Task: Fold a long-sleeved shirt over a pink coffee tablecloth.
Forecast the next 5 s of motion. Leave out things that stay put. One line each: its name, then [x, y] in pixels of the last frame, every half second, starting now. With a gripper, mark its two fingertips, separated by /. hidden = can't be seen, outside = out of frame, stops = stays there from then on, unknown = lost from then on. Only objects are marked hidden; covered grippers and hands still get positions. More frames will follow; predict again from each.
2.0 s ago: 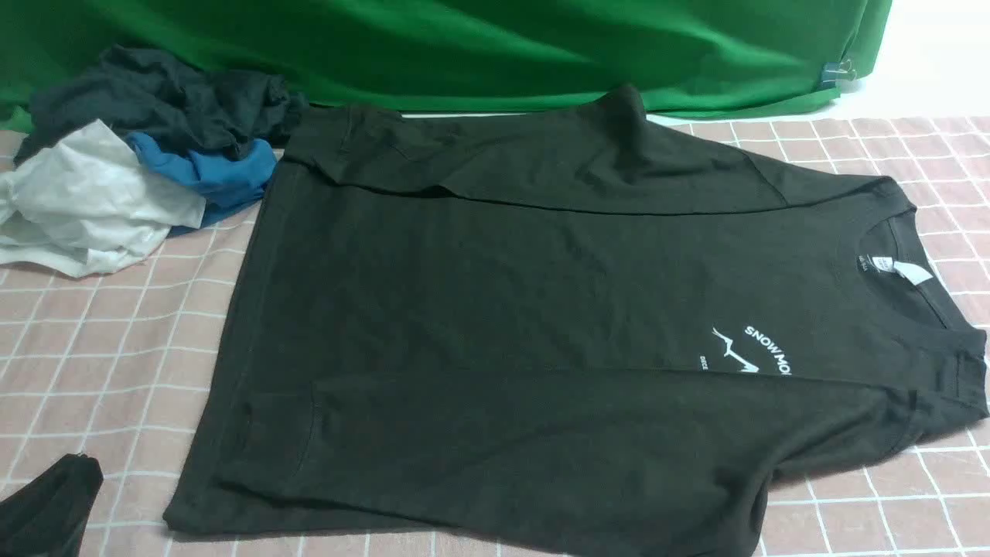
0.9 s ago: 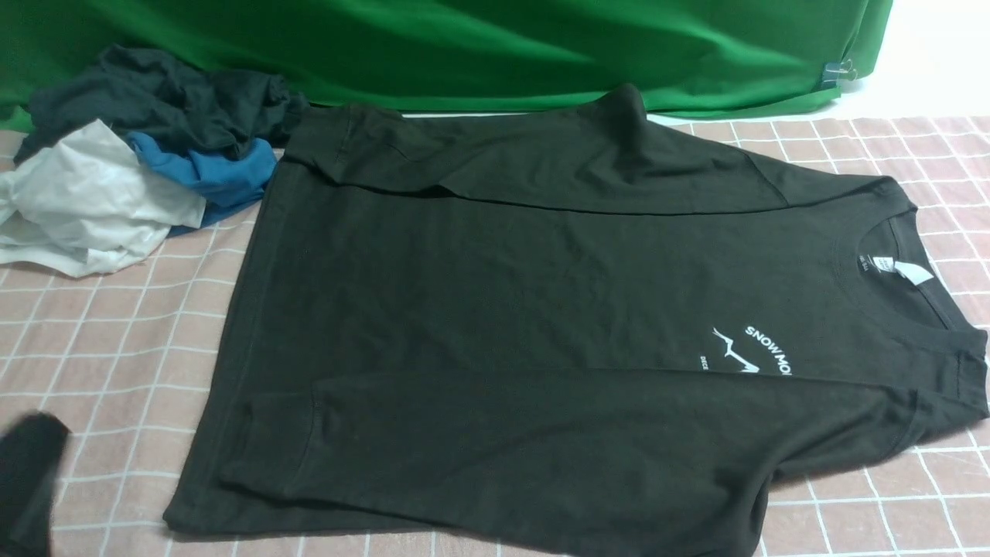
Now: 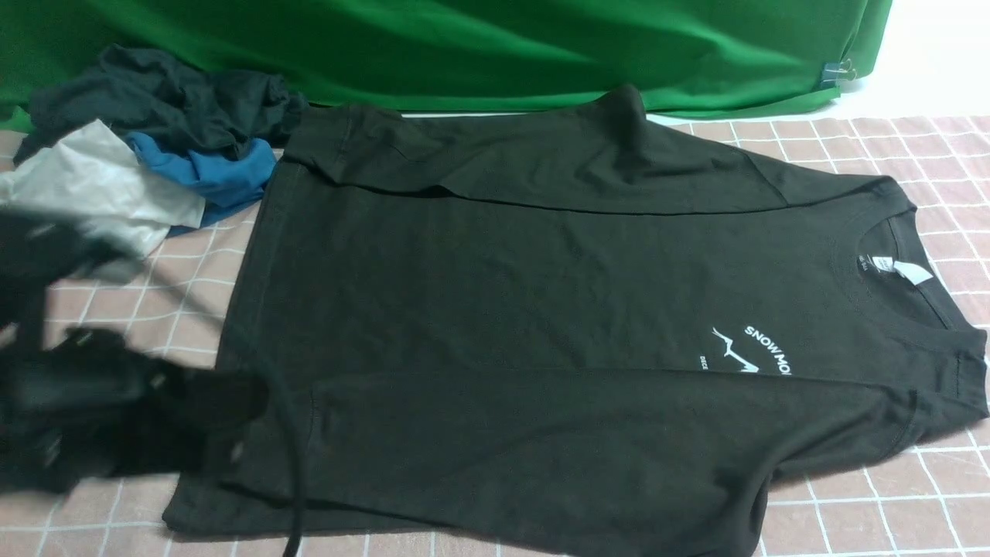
robot's left gripper: [244, 399]/[247, 400] [282, 386]/[284, 387] [328, 422]/[330, 423] [242, 393]/[253, 397] [249, 387]/[279, 406] [269, 403]/[275, 407] [257, 332]/[260, 334] [245, 237]/[249, 239] [226, 238]/[273, 257] [302, 219]/[311, 223] [357, 220]/[359, 221]
robot's right gripper: outside outside outside [947, 506]/[974, 476] [946, 502]/[972, 472] [946, 503]/[972, 473] [939, 481]/[965, 452] [935, 468]/[962, 440] [925, 433]/[954, 405] outside outside

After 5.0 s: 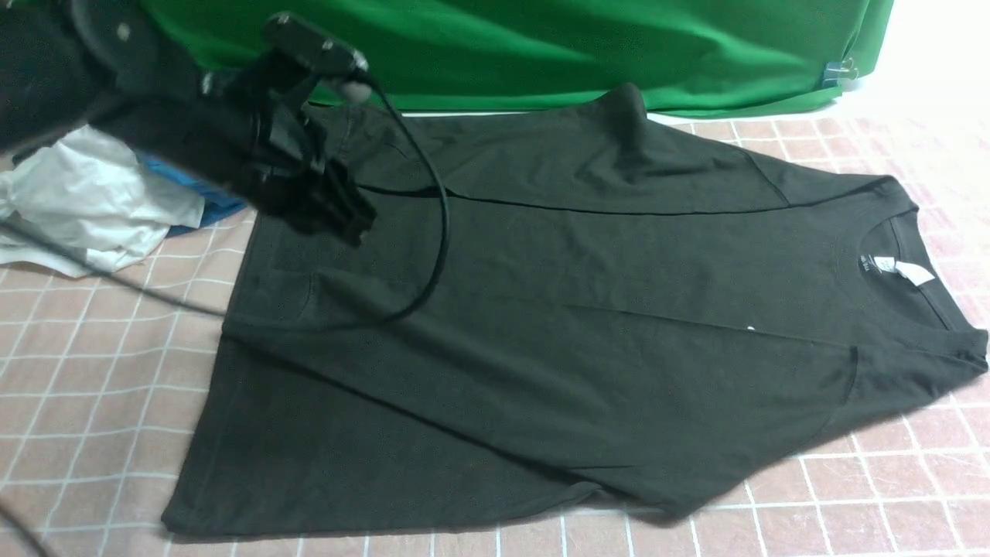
robot's left gripper: [357, 220]/[359, 221] [340, 143]/[341, 144] [290, 135]/[305, 162] [306, 146]/[308, 179] [310, 137]/[312, 169] [326, 160]/[326, 165] [319, 142]/[319, 146] [275, 166]/[275, 169] [270, 220]/[272, 238] [276, 185]/[294, 215] [250, 487]/[258, 511]

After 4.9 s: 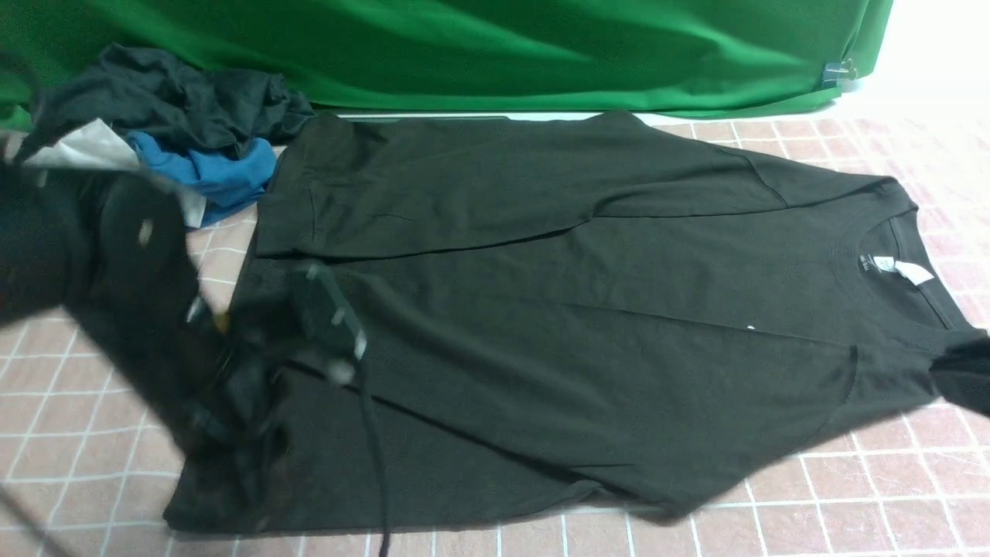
black long-sleeved shirt: [549, 319] [549, 319] [549, 318] [549, 317] [557, 309] [560, 308] [560, 306] [561, 304] [575, 323] [591, 337] [596, 324]
robot's left gripper: [266, 478]/[271, 492] [202, 466]/[197, 527] [205, 487]/[195, 543] [195, 486]/[194, 492] [178, 425]/[180, 429] [179, 403]/[182, 407] [188, 391]/[191, 395] [189, 390]/[191, 394] [161, 410]/[164, 414] [139, 428]/[143, 432] [217, 304]/[220, 307]
robot's right gripper: outside [979, 369]/[987, 361] [978, 369]/[987, 361] [967, 379]/[976, 370] [893, 427]/[912, 399] [912, 429]/[928, 386] [872, 469]/[894, 411] [864, 466]/[877, 435] [948, 466]/[951, 463] outside [913, 299]/[915, 297]

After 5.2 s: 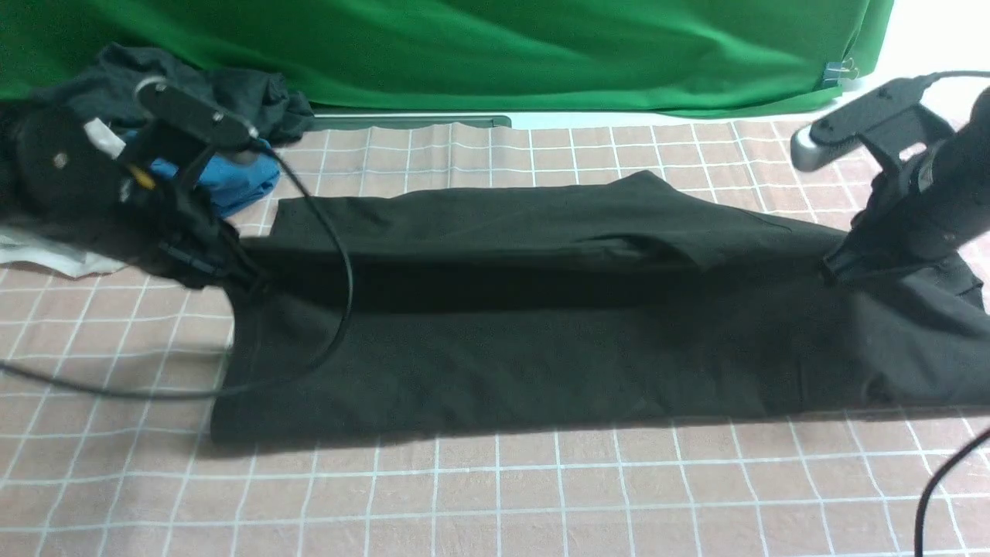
black long-sleeved shirt: [597, 314] [596, 291] stops
robot's left gripper: [226, 260]/[230, 262] [258, 212]/[261, 214] [273, 184]/[284, 192] [252, 127]/[276, 139] [353, 271]/[354, 272] [310, 359]/[311, 361] [310, 360]/[312, 361] [310, 361]/[312, 363] [310, 364]/[312, 366] [310, 370]/[312, 371] [222, 169]/[225, 172]
robot's right gripper: [906, 270]/[909, 268] [867, 228]/[869, 227] [828, 210]/[864, 191] [718, 248]/[720, 246] [665, 196]/[667, 195] [747, 138]/[762, 133] [661, 182]/[699, 174] [658, 205]/[680, 201] [670, 164]/[674, 163] [716, 119]/[756, 111] [988, 294]/outside

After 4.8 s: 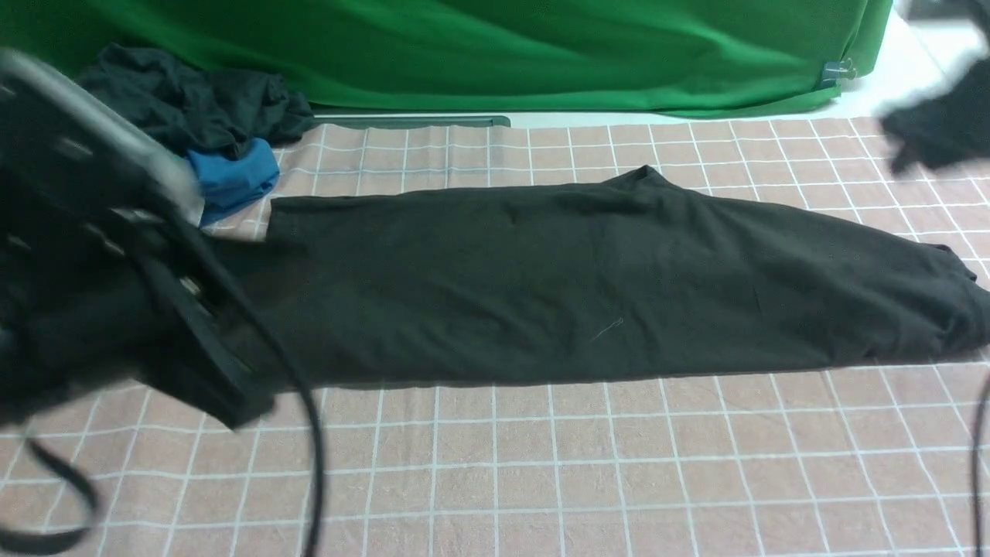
black long-sleeved shirt: [591, 285] [591, 285] [604, 285] [636, 286] [653, 286] [609, 282] [565, 278] [531, 282] [515, 285] stops
robot's left gripper: [288, 265]/[290, 267] [209, 167]/[212, 169] [212, 183]/[215, 185] [211, 194]/[213, 196] [186, 174]/[189, 176] [183, 173]/[186, 176] [181, 173]/[184, 176] [180, 173]/[183, 175] [180, 173]/[183, 175] [182, 179]/[185, 182] [227, 196]/[229, 199]
robot's right gripper: [930, 193]/[966, 191] [956, 310]/outside [955, 312]/[985, 314] [987, 288]/outside outside [863, 133]/[868, 133] [642, 125]/[647, 125] [470, 172]/[474, 172] [439, 185]/[446, 185] [423, 147]/[462, 143] [535, 267]/[537, 266]

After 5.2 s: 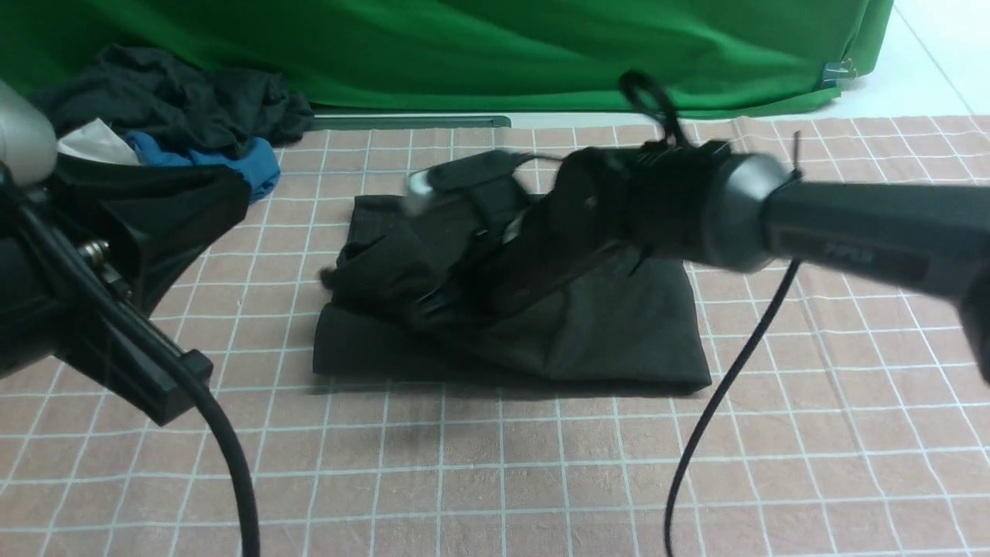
robot's left gripper: [226, 195]/[229, 197] [229, 206]/[232, 208] [335, 290]/[337, 292] [356, 350]/[358, 351] [319, 232]/[321, 233] outside [30, 343]/[33, 344] [74, 382]/[77, 383] stops
robot's right gripper: [480, 313]/[481, 312] [390, 326]/[391, 325] [698, 183]/[700, 182] [681, 219]/[683, 218] [709, 152]/[712, 151] [879, 225]/[882, 224] outside outside outside outside outside

